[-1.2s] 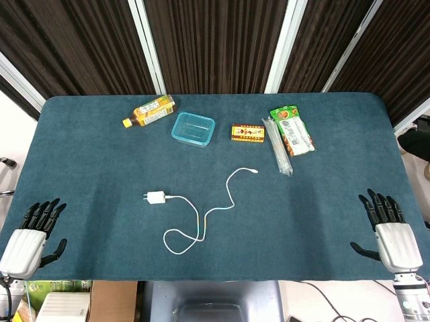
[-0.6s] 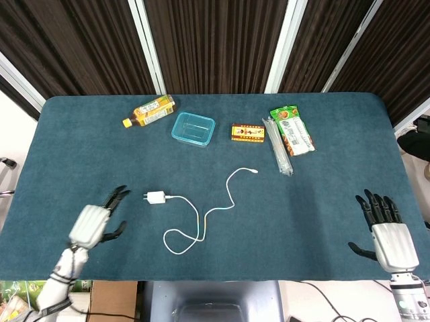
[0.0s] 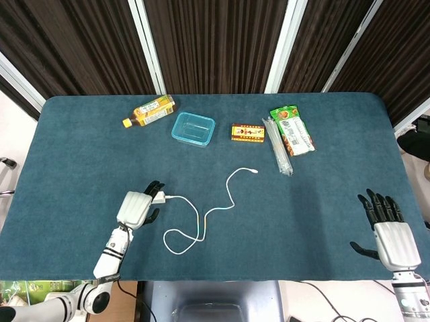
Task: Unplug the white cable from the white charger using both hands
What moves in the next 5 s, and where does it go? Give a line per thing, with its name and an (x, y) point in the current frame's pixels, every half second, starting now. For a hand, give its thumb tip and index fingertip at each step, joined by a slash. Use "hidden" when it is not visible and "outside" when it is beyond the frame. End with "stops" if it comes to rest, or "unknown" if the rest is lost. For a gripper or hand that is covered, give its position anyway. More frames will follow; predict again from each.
white charger: (155, 197) (155, 197) (158, 198) (165, 209) (169, 216) stops
left robot hand: (158, 209)/(165, 184) (158, 204)/(162, 187) (162, 204)/(162, 193) (168, 214)/(169, 203) (173, 222)/(174, 210) stops
right robot hand: (351, 242)/(357, 195) (351, 244)/(358, 196) (343, 246)/(347, 198) (300, 242)/(298, 205) (241, 231)/(238, 207) (208, 224)/(206, 208) (189, 221)/(188, 210) (185, 221)/(185, 211) (182, 220)/(183, 213) stops

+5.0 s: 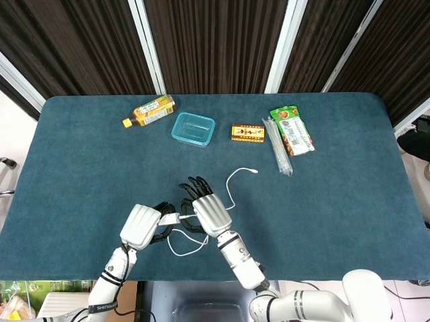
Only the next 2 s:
white charger: (169, 219) (167, 217) (162, 213) (164, 212) (165, 211)
white cable: (208, 219) (212, 216) (219, 213) stops
left robot hand: (172, 225)/(173, 212) (169, 223)/(171, 210) (165, 219)/(167, 207) (164, 217)/(168, 204) (154, 213)/(162, 196)
right robot hand: (181, 220)/(183, 214) (200, 213)/(203, 208) (228, 207)/(227, 198) (242, 203)/(236, 179) (256, 215)/(249, 178)

